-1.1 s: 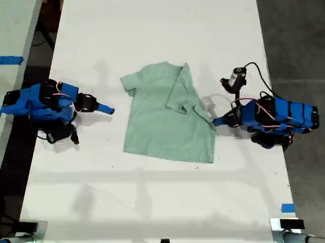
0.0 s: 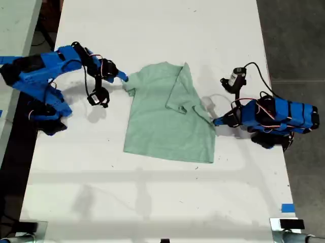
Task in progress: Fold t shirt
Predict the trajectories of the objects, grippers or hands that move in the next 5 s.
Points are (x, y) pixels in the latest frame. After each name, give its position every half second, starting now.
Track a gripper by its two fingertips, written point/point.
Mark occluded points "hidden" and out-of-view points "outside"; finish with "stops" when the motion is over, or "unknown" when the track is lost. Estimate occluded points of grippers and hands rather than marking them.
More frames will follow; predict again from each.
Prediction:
green t-shirt: (168, 116) (167, 116) (161, 114) (164, 117) (165, 120) stops
robot's left gripper: (120, 74)/(129, 73) (126, 76)/(133, 76) (122, 74)/(122, 73) (162, 90)/(162, 90) (154, 74)/(156, 74) (114, 73)/(114, 73) (114, 82)/(114, 82) (113, 83)/(113, 83) (107, 82)/(107, 82) (112, 96)/(112, 96) (113, 104)/(113, 104)

